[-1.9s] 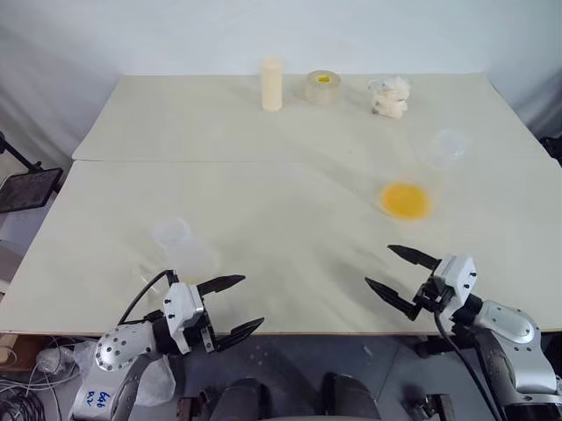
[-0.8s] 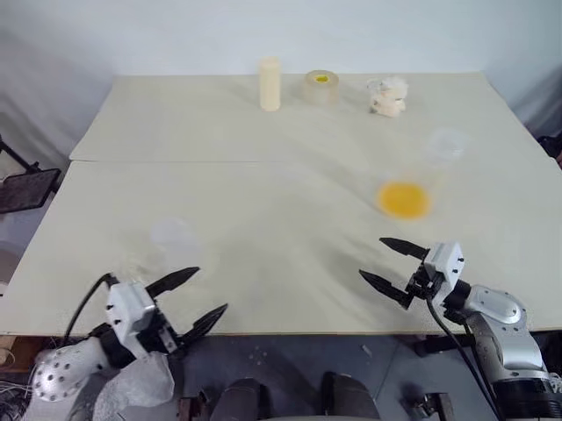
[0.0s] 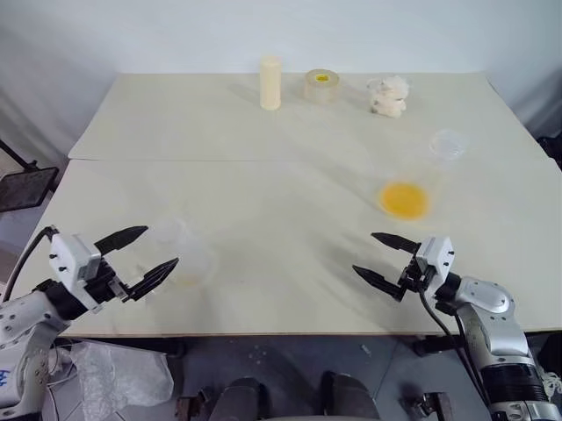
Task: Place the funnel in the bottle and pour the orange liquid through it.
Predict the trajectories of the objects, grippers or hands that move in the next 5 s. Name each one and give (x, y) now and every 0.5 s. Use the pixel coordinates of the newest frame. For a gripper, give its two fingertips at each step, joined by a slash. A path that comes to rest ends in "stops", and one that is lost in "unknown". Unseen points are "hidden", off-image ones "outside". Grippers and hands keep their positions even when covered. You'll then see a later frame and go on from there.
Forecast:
translucent conical bottle: (185, 252) (184, 249) (216, 218) (290, 210) (300, 209) stops
left gripper: (148, 227)/(179, 258) (172, 218)/(194, 240) (214, 188)/(231, 213) (297, 179)/(308, 204) (309, 182)/(320, 211) (285, 177)/(299, 212) (188, 171)/(214, 203) (99, 241)/(138, 267) (85, 259)/(124, 284) (91, 266)/(126, 293) (111, 256)/(139, 279)
right gripper: (371, 233)/(352, 266) (376, 238)/(355, 268) (380, 226)/(358, 256) (387, 221)/(362, 251) (390, 229)/(364, 259) (391, 225)/(364, 255) (386, 223)/(362, 254) (368, 222)/(351, 256) (358, 237)/(347, 276) (347, 249)/(345, 295) (340, 250)/(339, 297)

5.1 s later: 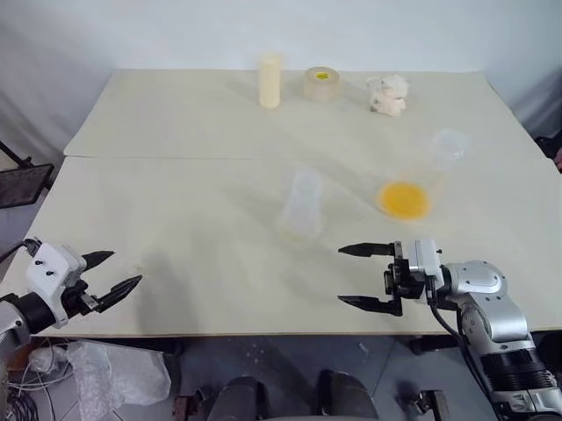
clear funnel: (136, 281) (154, 219) (178, 143) (260, 109) (290, 127) (294, 140) (302, 166) (311, 174) stops
left gripper: (115, 253)/(142, 275) (144, 195)/(159, 207) (175, 120)/(183, 125) (256, 94)/(262, 98) (289, 118)/(293, 121) (292, 132)/(297, 135) (299, 164)/(304, 167) (312, 157)/(321, 156) (282, 162)/(293, 171) (244, 168)/(256, 194) (205, 175)/(219, 216)
right gripper: (338, 250)/(337, 296) (341, 234)/(336, 279) (344, 213)/(335, 258) (355, 206)/(340, 248) (360, 203)/(342, 244) (361, 203)/(342, 244) (361, 203)/(342, 244) (363, 205)/(342, 245) (406, 208)/(377, 239) (461, 211)/(419, 232) (515, 214)/(462, 225)

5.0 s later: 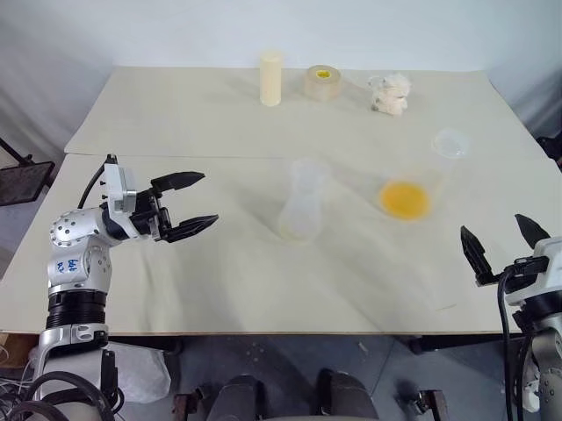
large clear carafe: (421, 175) (420, 175) (418, 174) (416, 174) (402, 165) (388, 155) (377, 134) (366, 115) (364, 103) (366, 96) (363, 93)
left gripper: (205, 175)/(219, 216) (208, 180)/(221, 221) (210, 181)/(225, 223) (212, 182)/(227, 225) (218, 179)/(233, 221) (223, 176)/(238, 217) (226, 177)/(240, 216) (226, 176)/(240, 216) (228, 174)/(242, 214) (229, 172)/(244, 212) (230, 169)/(244, 210)
right gripper: (515, 214)/(462, 225) (500, 186)/(450, 196) (477, 167)/(433, 176) (458, 151)/(417, 159) (428, 135)/(390, 151) (398, 120)/(364, 144) (361, 104)/(337, 138) (329, 107)/(319, 141) (318, 108)/(313, 140) (318, 107)/(315, 137) (313, 109)/(313, 139)

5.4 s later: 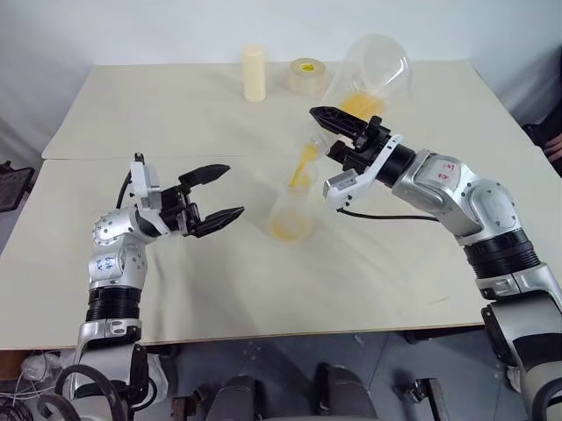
large clear carafe: (360, 91) (358, 90) (356, 87) (354, 86) (351, 84) (350, 83) (363, 85) (424, 119) (436, 141) (432, 159) (429, 173)
left gripper: (231, 167)/(245, 208) (231, 166)/(245, 207) (231, 166)/(245, 207) (232, 167)/(246, 206) (233, 168)/(247, 207) (234, 168)/(247, 208) (236, 170)/(249, 209) (236, 169)/(249, 209) (233, 170)/(249, 205) (230, 171)/(249, 200) (225, 171)/(247, 193)
right gripper: (309, 111)/(312, 140) (308, 112)/(311, 141) (306, 111)/(310, 139) (303, 114)/(309, 141) (300, 116)/(307, 142) (299, 117)/(306, 142) (318, 92)/(313, 125) (432, 96)/(401, 106) (465, 93)/(425, 99) (472, 87)/(428, 94) (466, 64)/(419, 77)

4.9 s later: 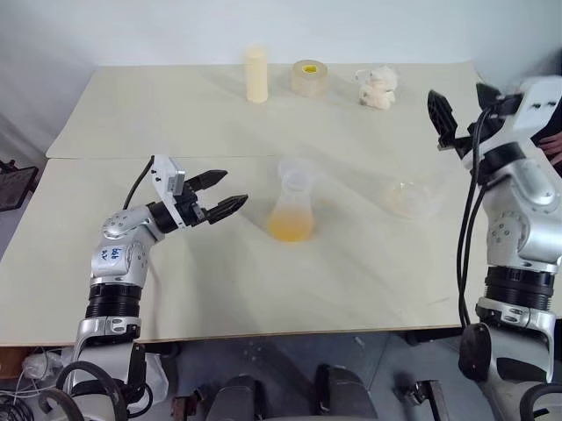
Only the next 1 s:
translucent conical bottle: (292, 209) (297, 209) (303, 209)
clear funnel: (298, 175) (303, 174) (310, 174)
large clear carafe: (429, 173) (433, 175) (439, 178)
left gripper: (227, 172)/(249, 196) (223, 186)/(241, 214) (221, 205)/(234, 241)
right gripper: (478, 82)/(430, 89) (439, 136)/(404, 158) (406, 225)/(385, 259)

